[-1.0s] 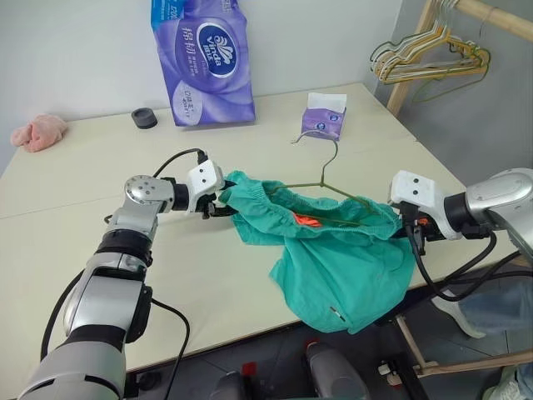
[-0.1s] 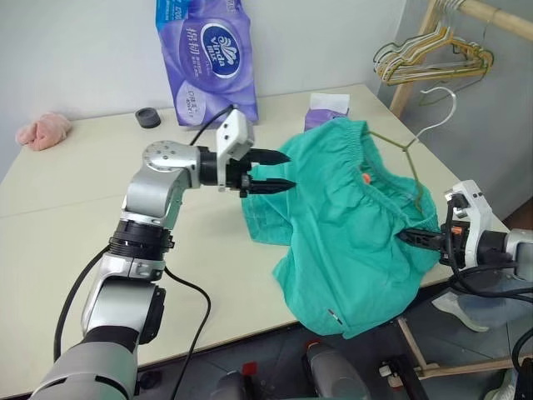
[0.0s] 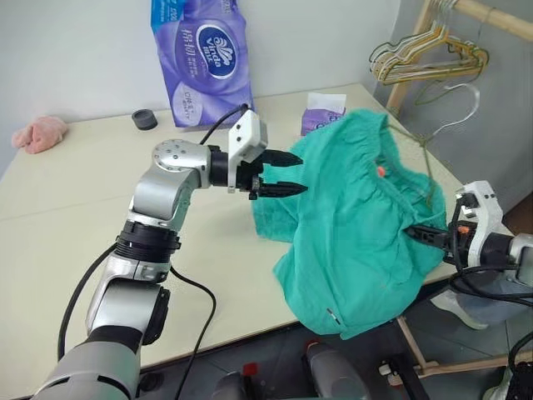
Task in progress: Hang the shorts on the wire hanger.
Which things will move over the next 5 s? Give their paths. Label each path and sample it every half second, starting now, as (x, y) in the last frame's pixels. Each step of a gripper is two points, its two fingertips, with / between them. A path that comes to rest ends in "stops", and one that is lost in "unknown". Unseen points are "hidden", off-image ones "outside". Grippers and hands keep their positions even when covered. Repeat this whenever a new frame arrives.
green shorts: (352, 222) (407, 209) (462, 197) (466, 208) (469, 212) (471, 213) (472, 215) (473, 219) (472, 218) (476, 232) (492, 266)
left gripper: (303, 162)/(308, 188) (344, 140)/(354, 169) (386, 118)/(401, 149) (388, 110)/(405, 140) (386, 107)/(404, 137) (390, 106)/(407, 137) (403, 104)/(422, 137) (405, 107)/(423, 140) (363, 114)/(381, 142) (215, 145)/(240, 153) (143, 196)/(172, 193)
right gripper: (404, 232)/(406, 228) (456, 206)/(457, 202) (508, 181)/(509, 177) (525, 191)/(527, 188) (519, 194)/(521, 191) (518, 196)/(520, 193) (516, 195)/(518, 192) (505, 186)/(506, 182) outside (361, 150)/(400, 136) (315, 175)/(346, 162)

